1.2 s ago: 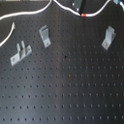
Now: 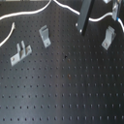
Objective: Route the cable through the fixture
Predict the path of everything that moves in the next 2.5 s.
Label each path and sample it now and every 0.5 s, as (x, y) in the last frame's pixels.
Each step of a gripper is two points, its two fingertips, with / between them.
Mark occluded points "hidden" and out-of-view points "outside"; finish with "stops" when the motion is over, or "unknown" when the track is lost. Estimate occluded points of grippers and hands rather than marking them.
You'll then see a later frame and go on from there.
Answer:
white cable with colored tape: (92, 19) (94, 18) (95, 17) (96, 15) (95, 12) (95, 12)
robot gripper: (115, 20)/(118, 19) (112, 24)/(114, 23) (109, 28)/(111, 27) (106, 28)/(108, 27) (103, 27)/(105, 26) (102, 27)/(104, 26)

